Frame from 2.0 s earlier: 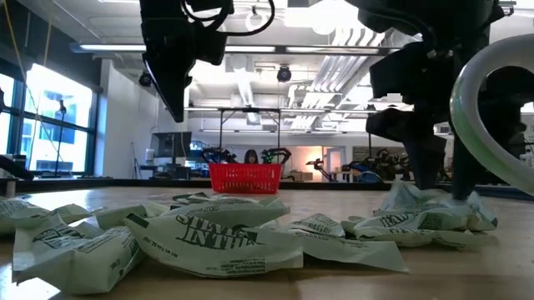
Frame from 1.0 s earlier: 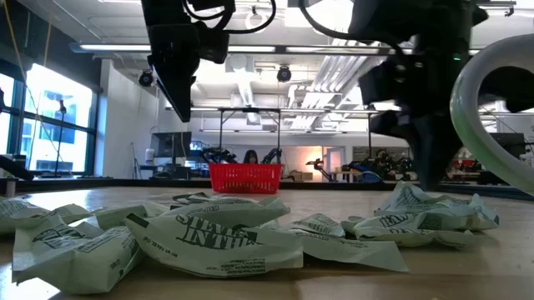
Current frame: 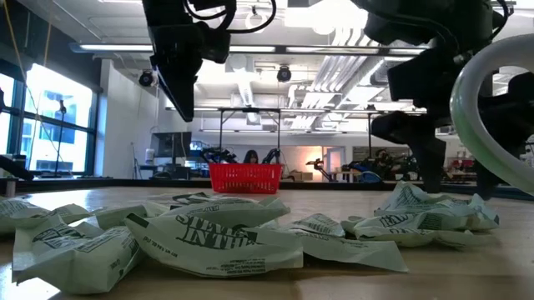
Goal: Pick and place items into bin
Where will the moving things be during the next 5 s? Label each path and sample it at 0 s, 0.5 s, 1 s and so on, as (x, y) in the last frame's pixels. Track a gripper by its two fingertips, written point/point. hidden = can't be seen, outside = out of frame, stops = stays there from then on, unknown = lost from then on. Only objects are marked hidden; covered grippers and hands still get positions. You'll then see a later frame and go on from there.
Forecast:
pale green stevia packet: (449, 204) (450, 206) (421, 186) (373, 153) (334, 126) hidden hidden hidden hidden hidden hidden
pale green stevia packet: (434, 200) (434, 200) (407, 200) (361, 199) (325, 199) stops
pale green stevia packet: (67, 214) (67, 214) (67, 214) (67, 214) (67, 214) (67, 214) (67, 214) (67, 214) (67, 214) (63, 208) (163, 150)
robot's left gripper: (188, 121)/(190, 118) (189, 121)/(190, 117) (189, 121)/(190, 117) (189, 121)/(190, 117) (190, 121)/(192, 118) (186, 80)/(191, 74) (147, 116)/(139, 104) (50, 85)/(3, 64) (33, 180)/outside (54, 208)/(37, 211) (161, 152)/(161, 152)
robot's right gripper: (475, 233)/(431, 228) (454, 241)/(424, 237) (443, 244)/(420, 239) (390, 220)/(389, 220) (313, 147)/(313, 147) (262, 164)/(264, 164) (269, 145)/(269, 142) (337, 159)/(328, 156) (370, 141)/(370, 138) (366, 141)/(369, 135) (363, 140)/(370, 136)

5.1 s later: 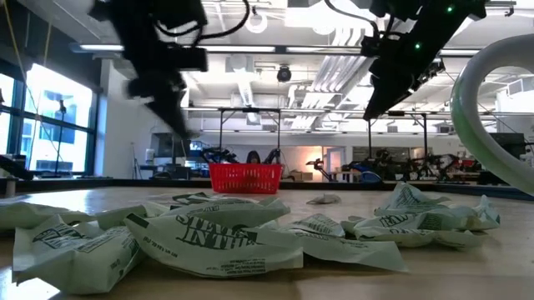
pale green stevia packet: (479, 215) (479, 215) (479, 215) (479, 215) (479, 215) (479, 215) (443, 196) (382, 164) (321, 133) hidden hidden
pale green stevia packet: (411, 197) (411, 197) (411, 197) (411, 197) (411, 197) (411, 197) (401, 197) (384, 199) (367, 200) stops
pale green stevia packet: (417, 204) (417, 204) (417, 204) (417, 204) (417, 204) (417, 204) (404, 204) (382, 204) (360, 203) stops
robot's left gripper: (190, 136)/(190, 136) (247, 141)/(248, 140) (228, 124)/(232, 115) (219, 95)/(221, 86) (207, 84)/(210, 74) (179, 82)/(182, 75) (178, 84)/(180, 77) (174, 85)/(176, 79) (170, 85)/(172, 81) (156, 65)/(162, 60) (130, 62)/(138, 57)
robot's right gripper: (364, 140)/(372, 137) (365, 141)/(374, 140) (411, 147)/(388, 151) (429, 176)/(414, 188) (461, 195)/(416, 194) outside/(455, 237) (510, 262)/(435, 250) (454, 256)/(450, 255) (325, 162)/(325, 162) (261, 152)/(261, 152) (260, 156)/(265, 156)

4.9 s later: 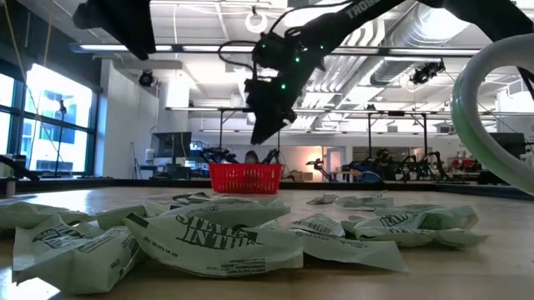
pale green stevia packet: (367, 200) (367, 200) (367, 200) (367, 200) (366, 200) (359, 199) (354, 200) (350, 194) (297, 158) hidden hidden
pale green stevia packet: (360, 203) (360, 203) (360, 203) (360, 203) (359, 203) (355, 204) (349, 205) (341, 208) stops
robot's left gripper: (145, 59)/(153, 53) (122, 65)/(127, 61) (123, 123)/(116, 115) (128, 135)/(126, 128) (145, 132)/(144, 126) (140, 134)/(139, 129) (140, 134)/(139, 128) (139, 134)/(139, 128) (140, 134)/(139, 128) (167, 128)/(169, 121) (170, 137)/(174, 131)
robot's right gripper: (252, 159)/(256, 159) (284, 146)/(287, 154) (370, 168)/(370, 171) (390, 197)/(370, 190) (381, 221)/(354, 215) (367, 220)/(341, 212) (361, 233)/(336, 226) (367, 233)/(356, 230) (272, 163)/(272, 163) (267, 159)/(268, 160) (269, 136)/(275, 141)

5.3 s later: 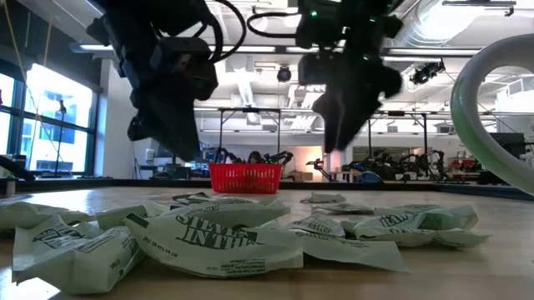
pale green stevia packet: (325, 199) (311, 178) (297, 157) hidden hidden hidden hidden hidden hidden hidden hidden
pale green stevia packet: (342, 209) (342, 209) (342, 209) (342, 209) (342, 209) (341, 209) (337, 210) (315, 195) hidden hidden hidden
robot's left gripper: (188, 159)/(194, 150) (186, 144)/(192, 132) (130, 147)/(137, 143) (109, 108)/(114, 101) (122, 101)/(123, 93) (139, 91)/(133, 84) (138, 92)/(131, 85) (137, 92)/(131, 85) (138, 92)/(133, 85) (128, 91)/(124, 81) (123, 103)/(107, 85)
robot's right gripper: (336, 176)/(326, 175) (322, 222)/(314, 215) (322, 222)/(322, 222) (251, 135)/(251, 135) (246, 144)/(250, 144) (352, 179)/(337, 180) (342, 242)/(332, 233) (322, 235)/(322, 234) (246, 132)/(248, 133) (239, 136)/(247, 139) (320, 138)/(313, 140)

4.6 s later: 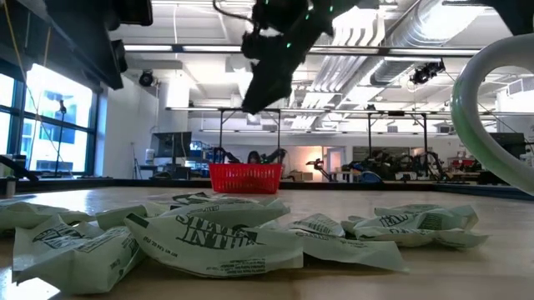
pale green stevia packet: (27, 215) (27, 215) (27, 215) (116, 174) hidden hidden hidden hidden hidden hidden hidden
robot's left gripper: (117, 86)/(112, 73) (97, 113)/(70, 95) (40, 170)/outside (122, 193)/(121, 193) (243, 121)/(243, 121) (223, 128)/(222, 120) (215, 82)/(207, 69) outside (384, 46)/(384, 28) (390, 91)/(391, 79) (424, 23)/(424, 17)
robot's right gripper: (245, 129)/(251, 132) (338, 135)/(331, 134) (445, 148)/(442, 140) (437, 142)/(444, 135) (430, 152)/(446, 149) (435, 159)/(442, 156) (459, 166)/(461, 170) outside outside outside outside

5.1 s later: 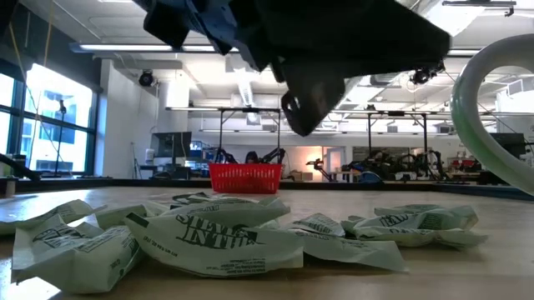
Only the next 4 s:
white and green mug: (505, 112) (505, 112) (517, 102) (526, 107) (531, 108) hidden hidden hidden hidden
robot's left gripper: (437, 35)/(438, 26) outside outside outside (511, 131)/(516, 126) (521, 135)/(527, 129) (480, 149)/(484, 144) (430, 186)/(431, 183) (391, 159)/(388, 156)

